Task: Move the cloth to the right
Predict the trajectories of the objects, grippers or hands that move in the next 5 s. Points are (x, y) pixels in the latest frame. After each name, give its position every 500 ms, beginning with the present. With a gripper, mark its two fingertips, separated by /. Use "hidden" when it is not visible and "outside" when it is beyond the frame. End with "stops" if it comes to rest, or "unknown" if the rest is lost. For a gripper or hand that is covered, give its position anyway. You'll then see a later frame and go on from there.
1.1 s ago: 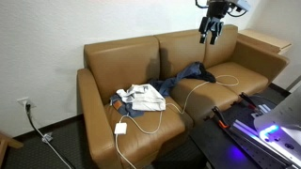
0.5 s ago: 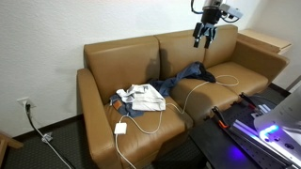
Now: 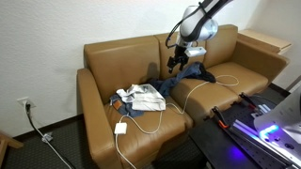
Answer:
white folded cloth: (147, 98) (147, 98) (147, 98) (147, 98) (147, 98) (147, 98) (147, 98) (147, 99) (146, 98) (147, 95) (154, 84)
black robot gripper: (170, 73)/(181, 70) (163, 70)/(174, 67) (166, 76)/(178, 75) (163, 86)/(173, 86) (157, 92)/(166, 93) (154, 95)/(161, 97) (153, 99)/(156, 101) (154, 100)/(156, 101) (152, 96)/(154, 97) (150, 87)/(152, 88) (155, 73)/(156, 74)

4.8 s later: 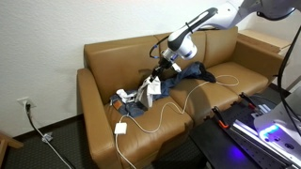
white folded cloth: (149, 91) (162, 74) (176, 66) (184, 60) (208, 58) (229, 58) (226, 66) (214, 73) (211, 78) (208, 83) (208, 84)
black robot gripper: (150, 80)/(152, 81) (161, 62)/(163, 63) (174, 52)/(175, 54) (182, 44)/(183, 46) (206, 42)/(207, 43) (227, 43)/(228, 44) (224, 51)/(225, 52) (212, 60)/(214, 61) (210, 67)/(212, 68) (204, 77)/(206, 78) (203, 80)/(207, 81)

